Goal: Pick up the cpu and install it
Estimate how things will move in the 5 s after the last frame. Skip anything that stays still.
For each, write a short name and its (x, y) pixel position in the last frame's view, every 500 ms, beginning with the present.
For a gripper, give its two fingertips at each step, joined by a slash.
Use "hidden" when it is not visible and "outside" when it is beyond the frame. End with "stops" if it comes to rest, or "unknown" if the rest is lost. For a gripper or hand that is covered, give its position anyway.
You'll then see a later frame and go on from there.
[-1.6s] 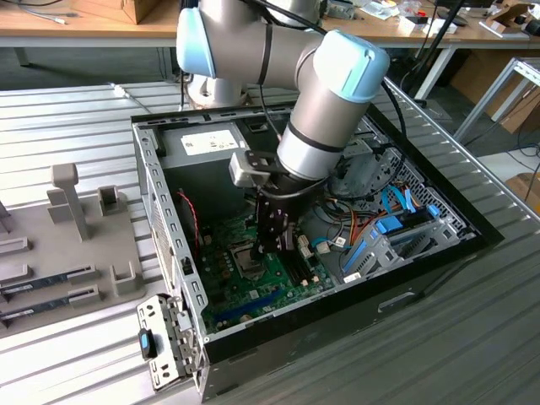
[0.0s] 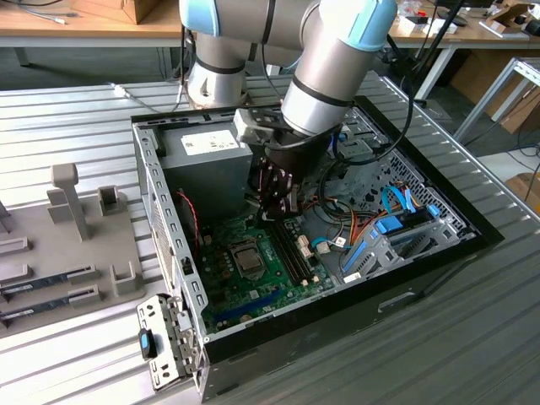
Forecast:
gripper: (262, 225)/(262, 225) (270, 224)/(270, 224) (278, 222)/(278, 222) (276, 219)/(276, 220) (273, 214)/(273, 214) (273, 213)/(273, 214) (273, 214)/(273, 214) (264, 217)/(264, 217) stops

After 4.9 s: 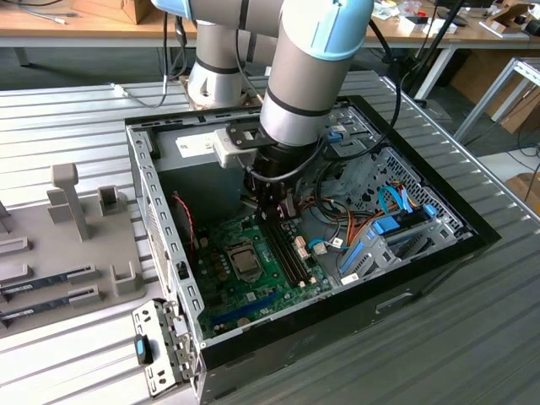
gripper: (260, 219)/(261, 219) (263, 223)/(263, 223) (264, 226)/(264, 226) (257, 225)/(257, 226) (258, 228)/(259, 228) (264, 231)/(264, 231) (266, 233)/(266, 234) (268, 238)/(268, 239) (269, 244)/(269, 245) (268, 248)/(268, 248) (268, 252)/(268, 253)

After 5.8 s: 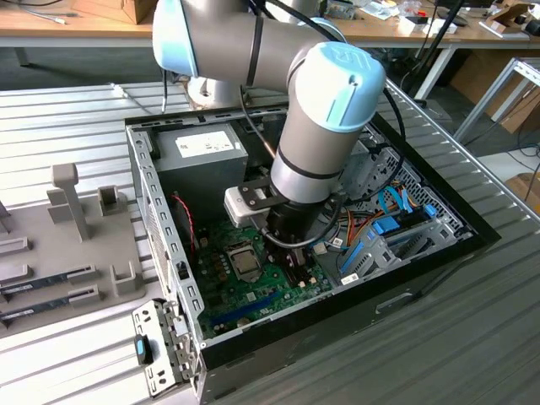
gripper: (269, 262)/(269, 262) (269, 264)/(269, 264) (269, 265)/(269, 265) (269, 265)/(269, 266) (267, 266)/(267, 266) (268, 269)/(268, 269) (270, 270)/(270, 270) (274, 269)/(274, 269) (277, 269)/(277, 269) stops

